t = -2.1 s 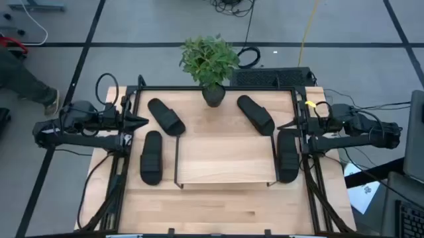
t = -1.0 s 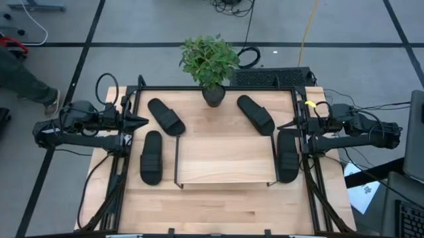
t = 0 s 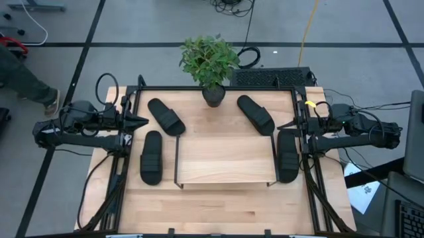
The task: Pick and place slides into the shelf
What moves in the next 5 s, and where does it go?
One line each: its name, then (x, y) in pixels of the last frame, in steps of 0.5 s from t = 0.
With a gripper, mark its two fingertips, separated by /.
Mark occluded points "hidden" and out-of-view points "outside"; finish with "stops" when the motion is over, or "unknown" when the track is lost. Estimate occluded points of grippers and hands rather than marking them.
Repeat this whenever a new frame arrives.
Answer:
robot's left gripper: (150, 121)/(150, 122) (150, 121)/(150, 122) (150, 121)/(150, 122) (150, 121)/(150, 122) (149, 119)/(149, 120) (149, 114)/(149, 115) (165, 101)/(165, 101) (166, 106)/(166, 106) stops
robot's right gripper: (278, 128)/(278, 128) (278, 128)/(278, 128) (277, 127)/(277, 127) (277, 123)/(277, 123) (274, 123)/(274, 123) (274, 123)/(274, 123) (274, 114)/(274, 114) (271, 108)/(271, 108) (278, 100)/(279, 99) (287, 117)/(293, 106) (291, 139)/(295, 125)

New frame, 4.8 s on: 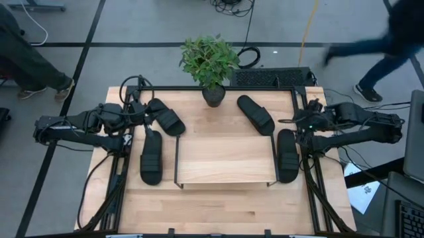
robot's right gripper: (291, 132)/(296, 118) (292, 143)/(295, 130) (289, 156)/(290, 145) (288, 158)/(289, 149) (288, 158)/(290, 151) (286, 154)/(289, 146) (287, 158)/(289, 151) (291, 159)/(292, 150) (293, 161)/(295, 151) (295, 165)/(299, 156) (294, 163)/(298, 154)

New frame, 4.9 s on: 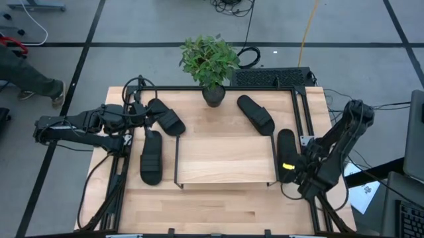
robot's right gripper: (296, 164)/(301, 154) (288, 168)/(291, 158) (289, 169)/(292, 160) (293, 156)/(296, 151) (296, 151)/(296, 150) (292, 151)/(292, 150) (293, 157)/(293, 157) (295, 153)/(295, 153) (290, 153)/(290, 153) (289, 161)/(289, 161) (291, 152)/(291, 152)

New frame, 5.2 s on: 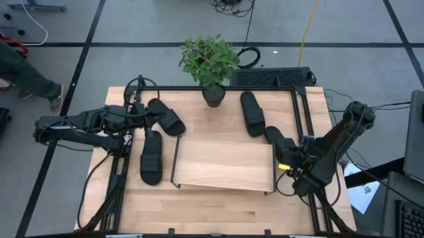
black slide sandal: (283, 149) (281, 140) (275, 118) (267, 112) (251, 122) (247, 128) (252, 123) (263, 136) (268, 135) (258, 145) (249, 146)
robot's right gripper: (288, 148)/(288, 148) (286, 134)/(286, 134) (284, 112)/(284, 112) (273, 108)/(273, 108) (265, 121)/(265, 120) (253, 128)/(253, 128) (271, 121)/(271, 121) (284, 136)/(284, 136) (296, 124)/(296, 124) (270, 140)/(270, 140) (260, 142)/(260, 142)

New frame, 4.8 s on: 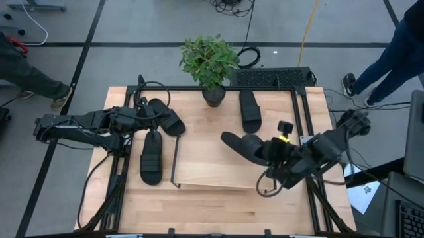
black slide sandal: (246, 148) (252, 143) (247, 149) (242, 156) (237, 164) stops
robot's left gripper: (171, 115)/(171, 116) (171, 115)/(171, 116) (171, 115)/(171, 116) (171, 115)/(171, 116) (171, 115)/(171, 116) (171, 115)/(171, 116) (170, 116)/(171, 117) (170, 116)/(171, 117) (173, 117)/(173, 118) (177, 116)/(177, 117) (195, 123)/(195, 124)
robot's right gripper: (261, 143)/(261, 143) (262, 141)/(262, 141) (253, 150)/(253, 150) (253, 158)/(253, 158) (249, 169)/(249, 169) (245, 175)/(245, 172) (250, 178)/(250, 169) (269, 133)/(270, 132) (285, 112)/(285, 112) (279, 123)/(279, 123) (274, 128)/(274, 128)

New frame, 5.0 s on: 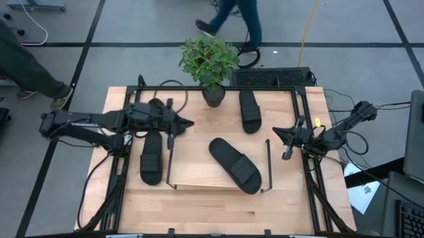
black slide sandal: (235, 166) (235, 166) (235, 166) (235, 166) (235, 166) (235, 166) (235, 166) (235, 164) (236, 160) (238, 154) (239, 149)
robot's left gripper: (195, 123)/(195, 124) (220, 128)/(219, 130) (228, 133)/(228, 145) (229, 145)/(229, 158) (233, 153)/(233, 167) (233, 154)/(233, 168) (238, 161)/(237, 175) (238, 160)/(237, 172) (235, 168)/(235, 168) (228, 155)/(228, 155) (233, 155)/(233, 155)

